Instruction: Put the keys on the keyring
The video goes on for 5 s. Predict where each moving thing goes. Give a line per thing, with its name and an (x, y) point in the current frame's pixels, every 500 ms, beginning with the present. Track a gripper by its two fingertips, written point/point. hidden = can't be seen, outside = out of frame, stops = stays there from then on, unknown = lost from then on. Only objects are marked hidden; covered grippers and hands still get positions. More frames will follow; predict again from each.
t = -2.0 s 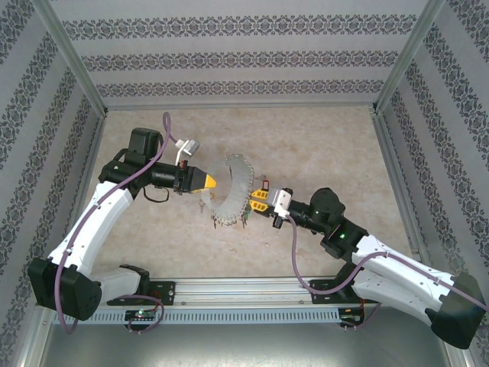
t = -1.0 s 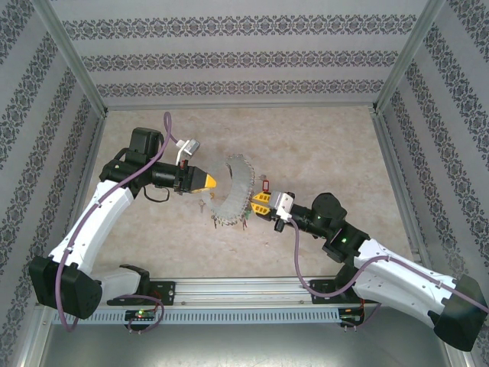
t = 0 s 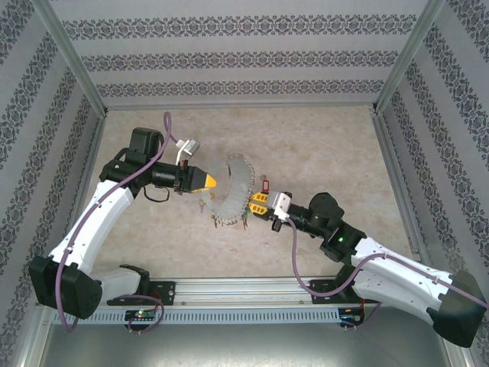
large metal keyring with tagged keys: (228, 190) (228, 190) (228, 190) (231, 193) (238, 199) (250, 206) (261, 214) (267, 218) stops
robot's left gripper: (216, 185)/(216, 185) (216, 185)/(216, 185) (216, 185)/(216, 185) (216, 191)/(218, 189) (215, 187)/(222, 186) (209, 178)/(220, 179) (249, 197)/(253, 206) (267, 203)/(267, 215) (268, 203)/(268, 213) (267, 208)/(267, 216) (268, 209)/(267, 216)
robot's right gripper: (248, 203)/(250, 199) (248, 200)/(249, 196) (249, 196)/(249, 196) (252, 198)/(252, 197) (254, 199)/(254, 198) (264, 209)/(264, 208) (270, 208)/(270, 208) (272, 209)/(272, 209) (272, 213)/(272, 213) stops

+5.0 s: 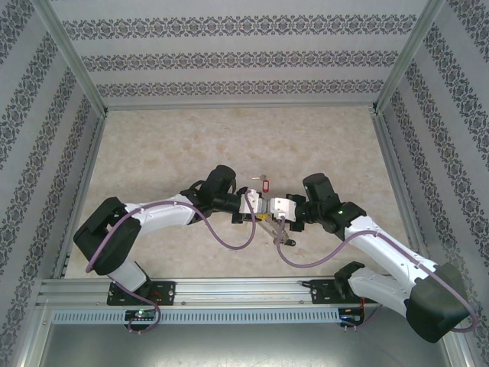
robot's left gripper: (268, 209)/(267, 216) (268, 211)/(268, 211) (267, 210)/(267, 210) (268, 209)/(268, 209) (267, 209)/(267, 209) (266, 207)/(266, 208) stops
robot's right gripper: (272, 215)/(272, 215) (272, 212)/(272, 212) (270, 214)/(271, 209) (273, 216)/(274, 206) (282, 214)/(282, 206) (279, 181)/(284, 177) (275, 212)/(281, 215) (272, 208)/(277, 211) (271, 207)/(275, 210) stops

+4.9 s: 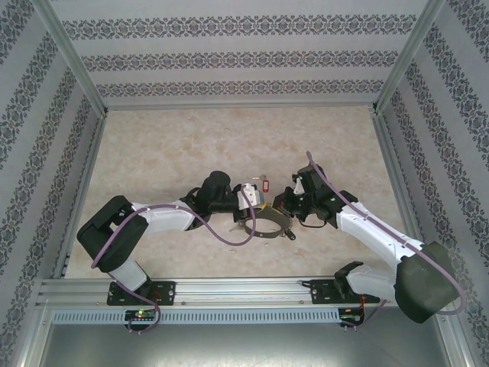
large metal keyring with tagged keys: (267, 222) (270, 217) (273, 212) (274, 210) (274, 208) (275, 210) (277, 210) (273, 213) (271, 215) (270, 217) (268, 219)
robot's left gripper: (265, 204)/(265, 204) (263, 198)/(264, 206) (268, 197)/(268, 206) (273, 197)/(273, 204) (274, 195)/(274, 199) (272, 201)/(272, 201) (271, 203)/(271, 203) (268, 203)/(268, 204) (269, 207)/(269, 207) (269, 207)/(269, 208) (263, 195)/(264, 207)
robot's right gripper: (273, 207)/(273, 207) (278, 206)/(278, 206) (279, 202)/(279, 202) (278, 198)/(278, 198) (276, 196)/(276, 196) (276, 197)/(276, 200) (284, 189)/(289, 196) (282, 210)/(283, 203) (274, 214)/(272, 204) (275, 209)/(274, 208) (276, 209)/(276, 209)

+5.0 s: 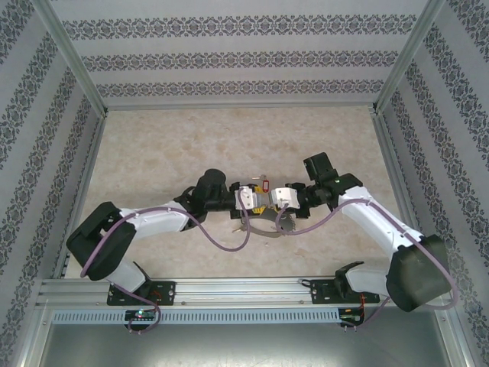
large metal keyring with tagged keys: (268, 219) (272, 216) (274, 210) (269, 196) (268, 199) (268, 206) (267, 214) (261, 223) stops
robot's left gripper: (263, 194)/(264, 207) (268, 198)/(265, 214) (253, 189)/(253, 215) (250, 177)/(257, 199) (265, 194)/(270, 215) (249, 189)/(260, 201) (254, 199)/(257, 210) (262, 200)/(262, 210) (261, 206)/(261, 214) (259, 207)/(258, 219) (259, 212)/(259, 221)
robot's right gripper: (276, 209)/(276, 208) (277, 211)/(277, 211) (281, 196)/(281, 196) (283, 185)/(283, 185) (281, 192)/(281, 192) (277, 197)/(277, 197) (272, 207)/(272, 207) (267, 214)/(267, 214) (265, 214)/(265, 213) stops

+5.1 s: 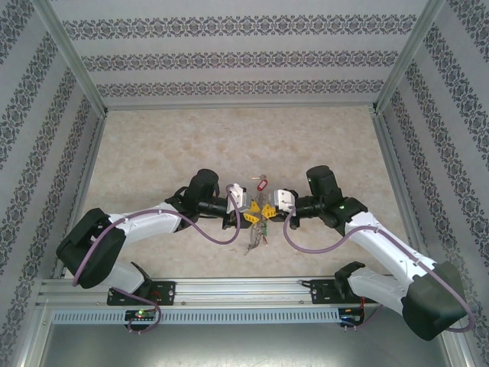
large metal keyring with tagged keys: (259, 220) (258, 221) (257, 220) (256, 220) (258, 223) (258, 220) (258, 221) (259, 223) (254, 226) (247, 229) (242, 232)
robot's left gripper: (259, 212)/(259, 221) (260, 212)/(259, 219) (260, 212)/(260, 217) (261, 216)/(261, 216) (259, 215)/(259, 215) (260, 211)/(260, 212) (262, 213)/(262, 214) (262, 214)/(262, 215) (261, 219)/(261, 219) (258, 224)/(258, 224) (258, 224)/(258, 224)
robot's right gripper: (263, 213)/(263, 213) (261, 215)/(261, 214) (261, 215)/(261, 215) (261, 215)/(261, 214) (269, 217)/(269, 210) (270, 222)/(271, 216) (269, 217)/(270, 211) (269, 212)/(269, 212) (269, 213)/(270, 209) (269, 224)/(269, 220) (266, 226)/(266, 220)

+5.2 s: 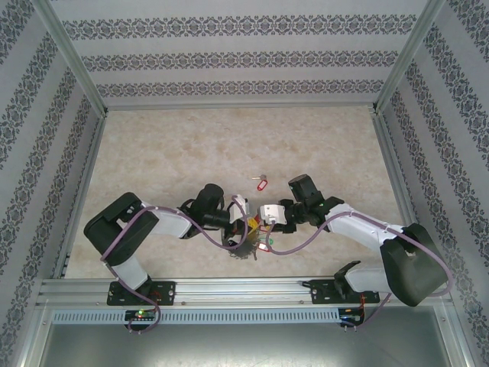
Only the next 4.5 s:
robot's left gripper: (257, 227)/(257, 227) (256, 223)/(257, 230) (244, 212)/(246, 219) (219, 212)/(226, 218) (215, 218)/(222, 222) stops
robot's right gripper: (266, 226)/(265, 218) (270, 230)/(268, 222) (266, 226)/(264, 219) (262, 233)/(258, 224) (261, 233)/(257, 226) (259, 234)/(256, 229) (261, 234)/(258, 231) stops

